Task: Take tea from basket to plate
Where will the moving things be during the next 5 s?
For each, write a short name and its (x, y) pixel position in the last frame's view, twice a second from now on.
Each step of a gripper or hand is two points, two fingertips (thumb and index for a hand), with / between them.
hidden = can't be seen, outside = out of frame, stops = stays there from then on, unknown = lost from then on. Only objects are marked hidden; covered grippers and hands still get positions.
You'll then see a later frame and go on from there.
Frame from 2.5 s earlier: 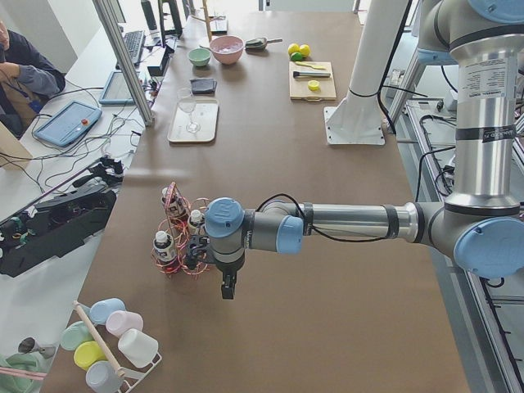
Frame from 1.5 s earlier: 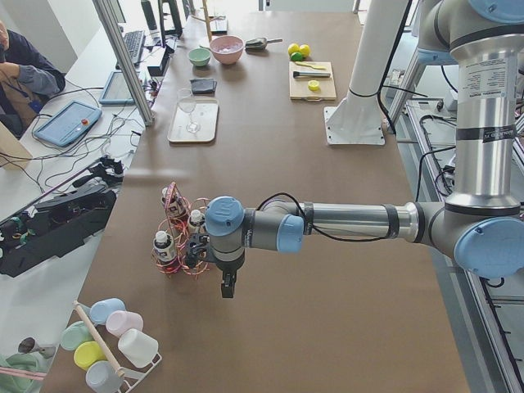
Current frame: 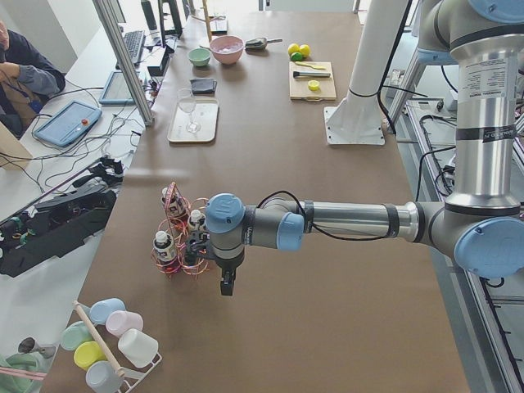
robot's left gripper: (230, 290)/(234, 261) (229, 288)/(233, 259) (228, 286)/(233, 257) (222, 274)/(229, 246) (205, 258)/(223, 234) (174, 228)/(203, 214) (150, 184)/(183, 181) (151, 175)/(182, 176) (154, 185)/(184, 187) (158, 196)/(188, 198) (161, 198)/(187, 199)

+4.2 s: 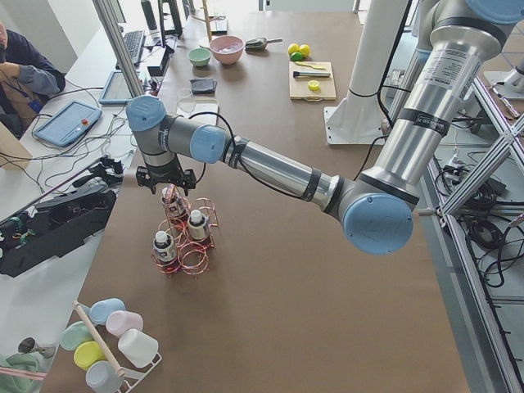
copper wire basket: (186, 235) (186, 235) (186, 235) (187, 234) (195, 226) (202, 208) (209, 186) (221, 160) (236, 132) (246, 119) (255, 110)
tea bottle with white cap: (176, 208) (176, 208) (176, 208) (177, 207) (183, 200) (190, 183) (197, 163) (209, 140) (225, 115) (235, 102) (243, 93)
tea bottle with white cap: (166, 251) (166, 251) (166, 251) (167, 250) (175, 242) (183, 222) (191, 199) (205, 173) (223, 145) (234, 130) (243, 120)
tea bottle with white cap: (199, 228) (199, 228) (199, 228) (200, 228) (208, 219) (214, 201) (219, 179) (230, 155) (245, 128) (254, 115) (262, 106)
robot's left gripper: (157, 192)/(186, 194) (159, 197)/(188, 199) (162, 198)/(185, 199) (170, 199)/(178, 199) (171, 190)/(179, 191) (175, 172)/(182, 173) (186, 147)/(193, 147) (205, 119)/(211, 119) (224, 93)/(230, 93) (243, 74)/(249, 74) (251, 67)/(257, 67)

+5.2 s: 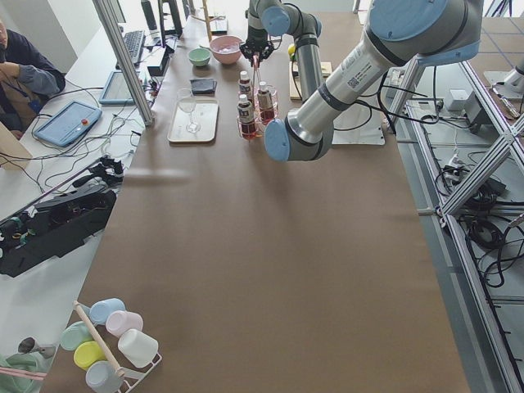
person's hand: (2, 67)/(0, 64) (1, 68)/(0, 65) (1, 69)/(0, 66) (1, 72)/(0, 69) (3, 91)/(5, 92) (6, 109)/(9, 116) (8, 125)/(12, 135) stops
robot's right gripper: (270, 4)/outside (270, 4)/outside (268, 6)/outside (262, 11)/(260, 5) (245, 16)/(240, 9) (237, 24)/(231, 18) (237, 36)/(229, 31) (239, 50)/(229, 45) (242, 60)/(231, 54) (245, 69)/(233, 63) (249, 75)/(237, 69)

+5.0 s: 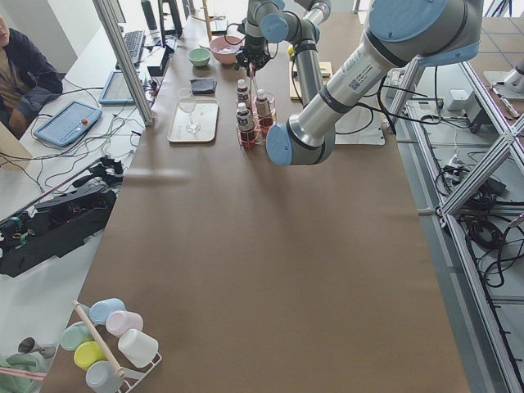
copper wire basket: (256, 114) (256, 114) (256, 114) (256, 114) (256, 114) (256, 114) (255, 114) (253, 112) (250, 108) (244, 111) (233, 120)
tea bottle with white cap: (244, 98) (244, 98) (244, 98) (244, 97) (243, 97) (240, 88) (233, 72) (219, 66) (203, 66) (194, 72) (193, 84)
tea bottle with white cap: (246, 125) (246, 125) (246, 125) (246, 125) (246, 125) (246, 125) (246, 125) (243, 123) (239, 120) (232, 123) (221, 134)
tea bottle with white cap: (264, 111) (264, 111) (264, 111) (264, 111) (264, 111) (264, 111) (263, 111) (261, 109) (258, 106) (252, 108) (242, 117)
robot's left gripper: (248, 76)/(253, 76) (248, 76)/(253, 77) (248, 76)/(253, 77) (248, 76)/(253, 76) (248, 76)/(253, 76) (248, 76)/(253, 77) (248, 76)/(253, 77) (247, 76)/(253, 76) (246, 74)/(252, 75) (240, 72)/(245, 73) (227, 77)/(233, 78)
robot's right gripper: (249, 76)/(237, 69) (249, 80)/(238, 73) (249, 84)/(238, 77) (247, 85)/(239, 80) (244, 85)/(240, 82) (240, 74)/(236, 71) (230, 52)/(226, 49) (220, 36)/(217, 33) (201, 38)/(199, 35) (187, 57)/(185, 53) (189, 71)/(187, 67)

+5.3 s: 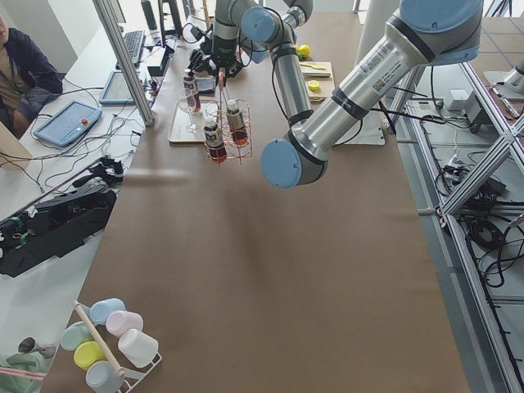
copper wire basket: (227, 126) (214, 158) (203, 186) (194, 207) (186, 228) (183, 233) stops
tea bottle with white cap: (215, 140) (199, 175) (186, 204) (175, 226) (165, 248) (162, 253) (161, 253) (165, 251) stops
tea bottle with white cap: (237, 123) (224, 154) (213, 181) (204, 202) (195, 223) (192, 228) (191, 228) (193, 226) stops
person's hand: (14, 125)/(18, 135) (14, 125)/(18, 135) (14, 125)/(18, 135) (14, 125)/(18, 135) (14, 125)/(18, 135) (9, 116)/(12, 127) (1, 96)/(2, 107) (2, 74)/(0, 73) (2, 70)/(0, 67) stops
robot's left gripper: (216, 87)/(222, 88) (201, 117)/(207, 117) (183, 151)/(190, 151) (163, 184)/(171, 184) (155, 203)/(162, 203) (152, 206)/(159, 207) (151, 203)/(159, 204) (152, 201)/(162, 202) (144, 194)/(175, 195) (158, 194)/(190, 190) (194, 222)/(217, 202)
robot's right gripper: (190, 74)/(188, 71) (191, 75)/(189, 72) (191, 75)/(189, 72) (193, 77)/(190, 71) (196, 77)/(190, 68) (196, 64)/(191, 54) (210, 41)/(209, 29) (234, 20)/(234, 9) (256, 13)/(257, 4) (262, 10)/(263, 3) (261, 11)/(260, 5)

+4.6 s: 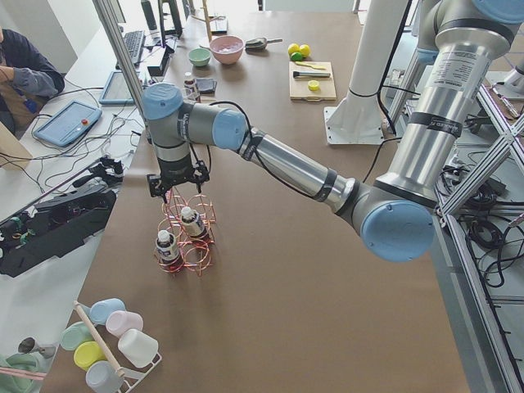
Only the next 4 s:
robot's left gripper: (166, 201)/(197, 192) (205, 233)/(224, 209) (228, 258)/(237, 229) (240, 273)/(247, 244) (244, 291)/(251, 262) stops

